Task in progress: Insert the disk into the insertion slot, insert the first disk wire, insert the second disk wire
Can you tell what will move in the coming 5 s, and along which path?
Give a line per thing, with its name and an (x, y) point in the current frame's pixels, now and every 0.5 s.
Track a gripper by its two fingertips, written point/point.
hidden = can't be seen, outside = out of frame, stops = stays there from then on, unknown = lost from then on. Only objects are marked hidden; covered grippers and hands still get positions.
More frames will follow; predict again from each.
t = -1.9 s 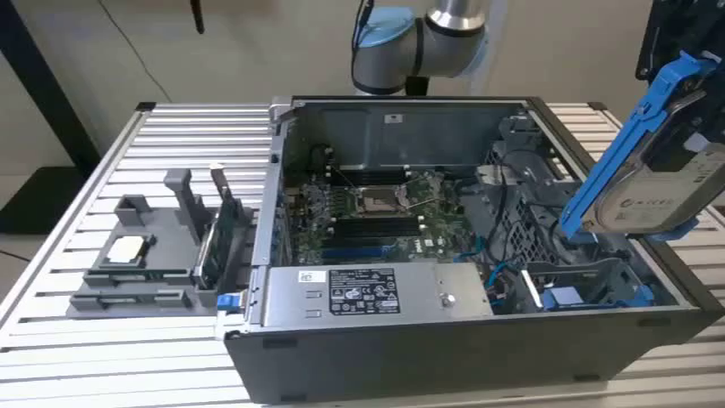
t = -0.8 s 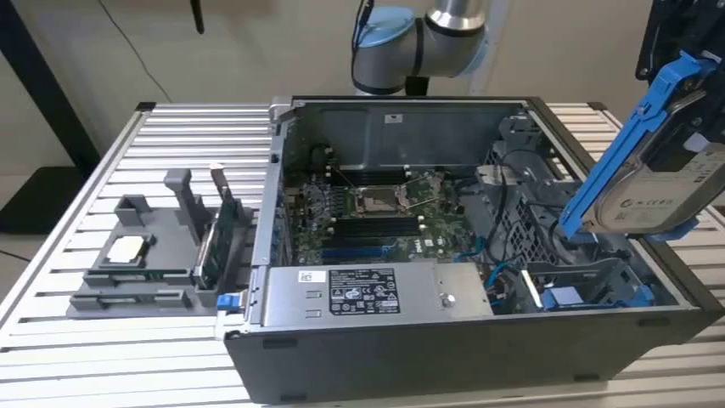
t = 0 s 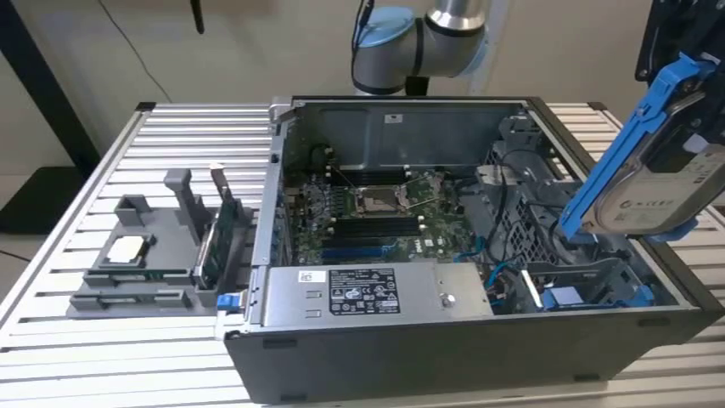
hard disk in blue caddy: (669, 160) (665, 167) (660, 173) (656, 180) (653, 186) (653, 186) (651, 188) (649, 190) stops
gripper: (640, 150)/(660, 169) (637, 156)/(656, 175) (633, 163)/(652, 181) (628, 171)/(646, 190) (626, 174)/(644, 193) (625, 174)/(643, 193) (624, 176)/(642, 195) (622, 179)/(640, 198) stops

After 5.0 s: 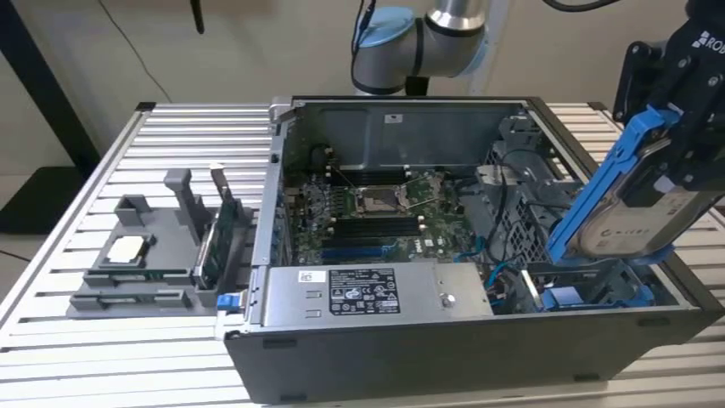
hard disk in blue caddy: (646, 195) (644, 197) (642, 199) (641, 201) (640, 202) (638, 204) (636, 207) (634, 209) (632, 212) (629, 216) (623, 222)
gripper: (619, 184)/(636, 203) (618, 186)/(635, 205) (616, 188)/(633, 207) (616, 189)/(632, 208) (615, 189)/(632, 208) (614, 191)/(630, 211) (612, 194)/(628, 213) (610, 197)/(626, 216) (608, 199)/(624, 219) (606, 203)/(622, 222) (602, 209)/(617, 228)

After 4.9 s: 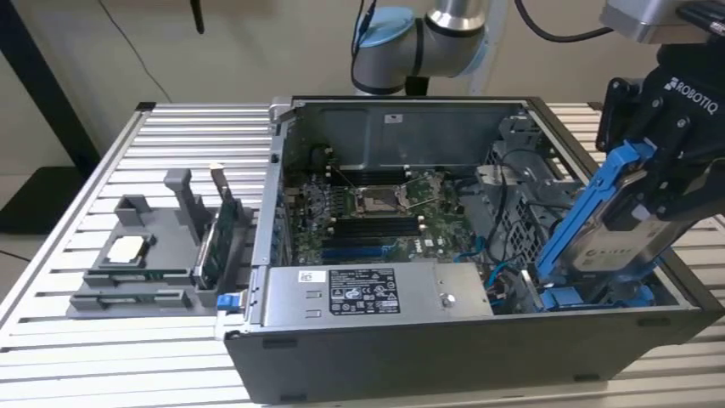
hard disk in blue caddy: (624, 221) (619, 227) (615, 232) (610, 238) (606, 244) (601, 250) (595, 258) (589, 266) (583, 274) (582, 275) (577, 282)
gripper: (602, 208)/(618, 227) (598, 211)/(612, 230) (594, 217)/(608, 236) (590, 222)/(604, 242) (587, 229)/(600, 248) (583, 235)/(596, 254) (580, 239)/(593, 258) (580, 239)/(593, 258) (578, 235)/(596, 261) (582, 230)/(600, 255) (587, 222)/(605, 248)

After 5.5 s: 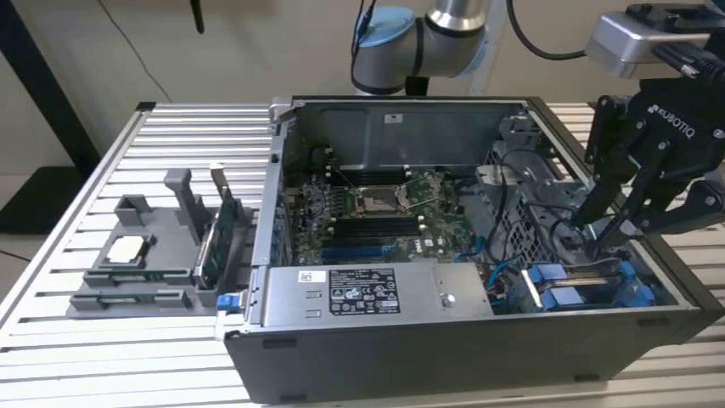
gripper: (590, 216)/(609, 241) (583, 210)/(601, 235) (577, 208)/(594, 232) (576, 207)/(594, 231) (578, 207)/(596, 231) (578, 207)/(596, 231) (579, 208)/(597, 232) (576, 204)/(594, 228) stops

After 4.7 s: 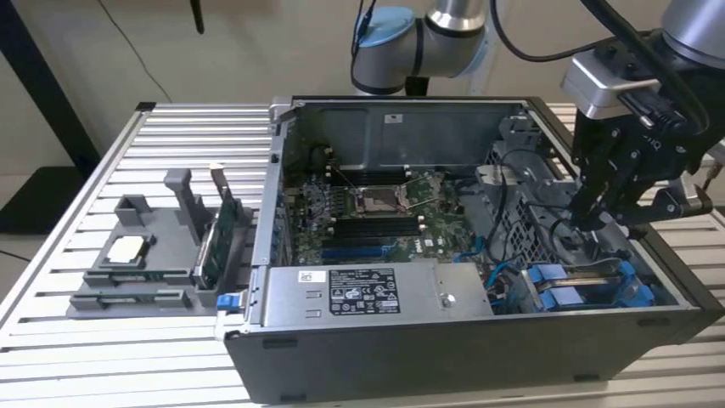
gripper: (578, 206)/(594, 229) (578, 209)/(590, 226) (575, 209)/(587, 226) (575, 210)/(587, 226) (577, 213)/(584, 223) (578, 214)/(583, 222) (578, 214)/(583, 222) (578, 215)/(583, 222) (580, 217)/(585, 224) (584, 221)/(589, 228) (587, 224)/(593, 232)

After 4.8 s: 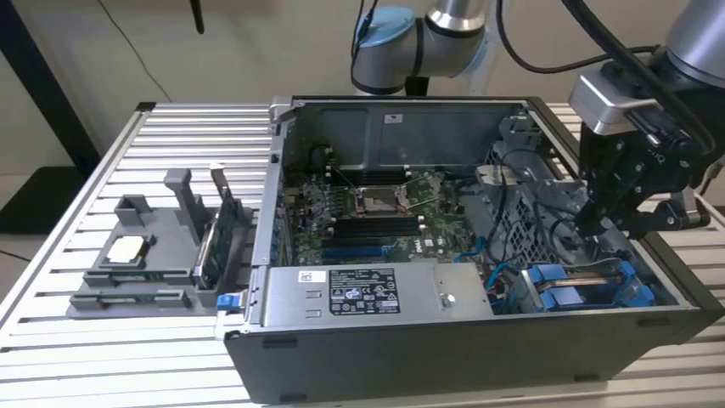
gripper: (586, 223)/(591, 230) (589, 226)/(594, 234) (591, 230)/(596, 237) (592, 231)/(597, 238) (592, 231)/(597, 238) (593, 233)/(598, 240) (594, 237)/(599, 244) (595, 240)/(600, 248) stops

